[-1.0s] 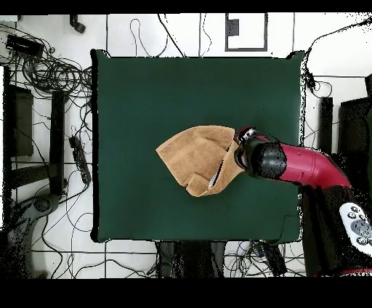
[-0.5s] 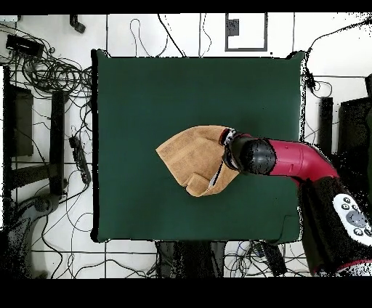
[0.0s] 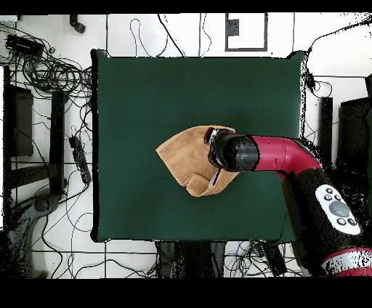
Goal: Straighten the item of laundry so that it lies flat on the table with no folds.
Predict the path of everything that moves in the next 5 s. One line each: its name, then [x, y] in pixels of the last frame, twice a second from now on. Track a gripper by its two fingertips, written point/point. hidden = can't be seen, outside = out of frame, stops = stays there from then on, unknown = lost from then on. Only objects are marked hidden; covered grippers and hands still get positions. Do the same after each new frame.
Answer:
gripper: [212, 132]/[223, 136] [203, 135]/[214, 139] [209, 142]/[220, 145] [222, 158]/[233, 163] [234, 169]/[244, 175] [233, 173]/[244, 179] [223, 175]/[234, 179] [221, 174]/[231, 179] [219, 174]/[229, 178] [224, 166]/[234, 172] [231, 165]/[241, 172]

